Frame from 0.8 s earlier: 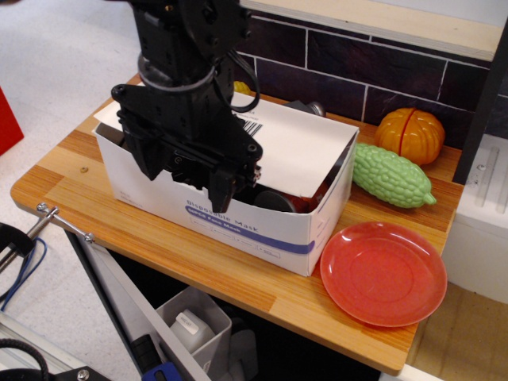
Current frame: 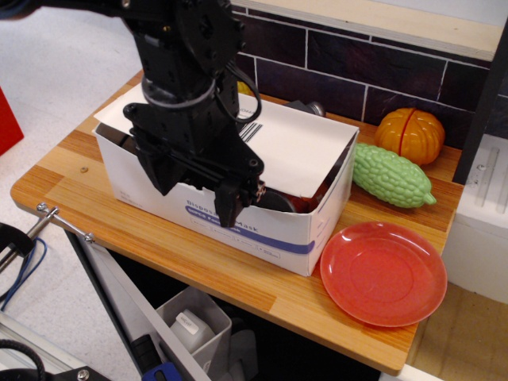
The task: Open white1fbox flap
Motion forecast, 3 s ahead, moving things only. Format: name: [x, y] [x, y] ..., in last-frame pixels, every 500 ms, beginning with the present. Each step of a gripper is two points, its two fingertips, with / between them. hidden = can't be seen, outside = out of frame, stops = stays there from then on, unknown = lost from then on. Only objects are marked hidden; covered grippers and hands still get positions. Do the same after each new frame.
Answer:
white box flap: [229, 137] [229, 137] [229, 137] [228, 132] [227, 124] [234, 98] [246, 60]
black robot gripper: [164, 195]/[227, 227] [168, 197]/[229, 228] [172, 199]/[231, 229] [170, 189]/[229, 219] [164, 171]/[225, 203] [170, 126]/[230, 159] [183, 63]/[241, 96]

